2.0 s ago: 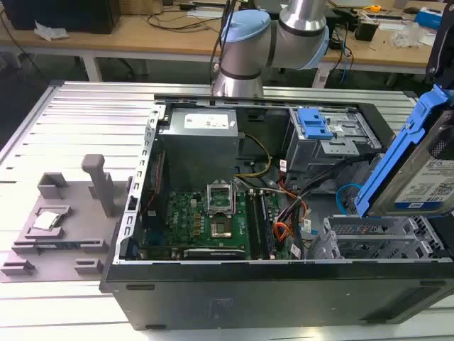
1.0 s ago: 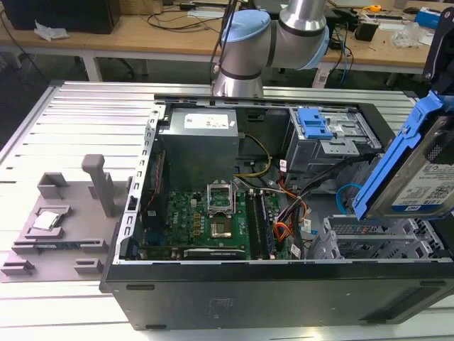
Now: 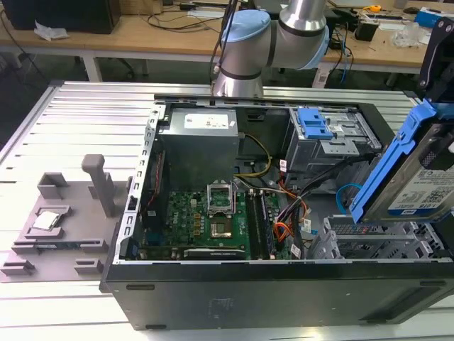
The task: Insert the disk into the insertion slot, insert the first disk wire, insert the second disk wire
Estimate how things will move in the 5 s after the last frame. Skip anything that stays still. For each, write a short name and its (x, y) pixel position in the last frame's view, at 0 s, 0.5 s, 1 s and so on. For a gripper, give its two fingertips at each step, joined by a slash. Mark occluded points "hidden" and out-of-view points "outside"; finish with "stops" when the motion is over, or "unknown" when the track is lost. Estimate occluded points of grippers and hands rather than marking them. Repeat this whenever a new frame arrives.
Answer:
hard disk in blue caddy: (433, 170) (431, 173) (430, 174) (428, 176) (427, 177) (426, 179) (425, 180) (424, 181) (423, 182) stops
gripper: (415, 142)/(430, 162) (413, 144)/(427, 165) (411, 146)/(426, 166) (410, 148)/(424, 169) (408, 150)/(422, 171) (407, 152)/(421, 172) (406, 153)/(420, 173) (405, 155)/(419, 175) (404, 156)/(418, 176) (404, 157)/(417, 177) (402, 159)/(415, 179)

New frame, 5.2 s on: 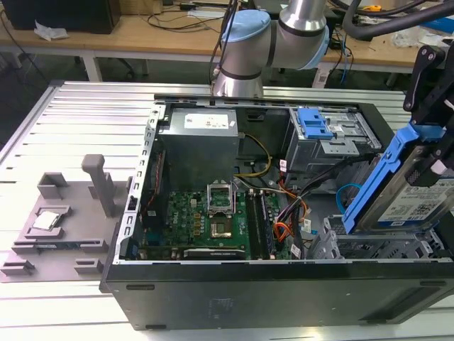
hard disk in blue caddy: (421, 185) (420, 186) (419, 187) (418, 188) (417, 189) (416, 190) (411, 185) (407, 185) (404, 188) (402, 192) (400, 195)
gripper: (402, 159)/(415, 179) (401, 161)/(414, 181) (400, 162)/(413, 182) (399, 163)/(412, 183) (398, 165)/(410, 185) (396, 166)/(409, 186) (391, 162)/(403, 181) (387, 161)/(398, 180) (385, 164)/(395, 183) (381, 169)/(392, 188) (379, 173)/(389, 191)

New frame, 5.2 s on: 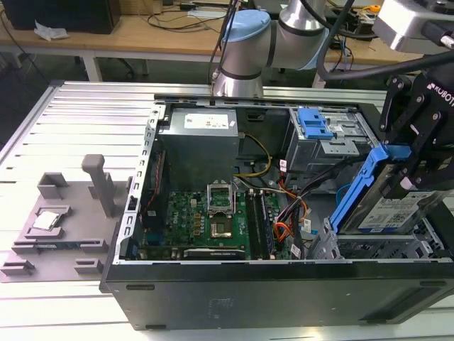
hard disk in blue caddy: (399, 197) (396, 199) (394, 202) (392, 204) (390, 207) (388, 209) (384, 213) (372, 229) (361, 245) (358, 248) (358, 248)
gripper: (378, 174)/(388, 193) (376, 177)/(386, 196) (374, 179)/(384, 198) (373, 182)/(382, 200) (370, 185)/(380, 204) (368, 188)/(377, 207) (367, 190)/(376, 208) (366, 187)/(378, 210) (369, 194)/(374, 204) (371, 199)/(371, 199) (371, 199)/(371, 199)

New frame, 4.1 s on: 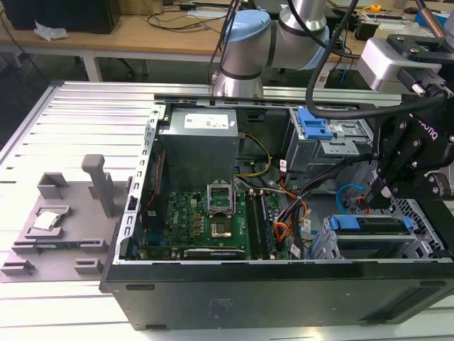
gripper: (370, 196)/(373, 202) (371, 199)/(371, 199) (371, 199)/(371, 199) (371, 199)/(372, 199) (388, 198)/(388, 198) (395, 193)/(395, 193) (391, 193)/(391, 193) (390, 191)/(392, 195) (384, 188)/(390, 201) (375, 193)/(381, 205) (373, 195)/(379, 207)

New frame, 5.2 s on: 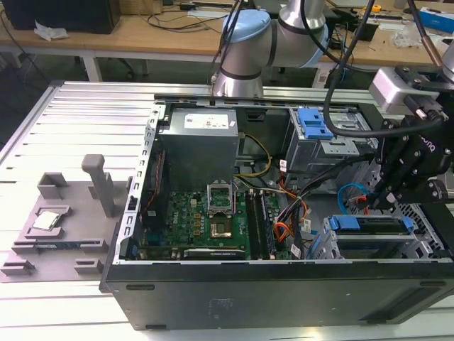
red and orange power cable: (364, 202) (364, 202) (365, 205) (367, 207) (368, 207) (369, 208) (370, 209) stops
gripper: (374, 197)/(378, 205) (375, 198)/(378, 204) (377, 202)/(380, 208) (379, 206)/(382, 213) (378, 204)/(383, 215) (382, 206)/(387, 217) (383, 208)/(388, 218) (384, 210)/(386, 215) (390, 211)/(392, 216) stops

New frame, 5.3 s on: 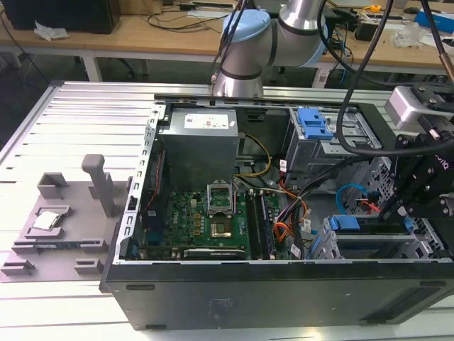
gripper: (386, 212)/(388, 216) (384, 214)/(386, 219) (384, 215)/(385, 219) (382, 213)/(386, 222) (387, 207)/(391, 216) (395, 199)/(396, 200) (400, 193)/(400, 194) (400, 193)/(400, 193) (400, 193)/(401, 193) (397, 187)/(404, 200) (393, 187)/(399, 200)

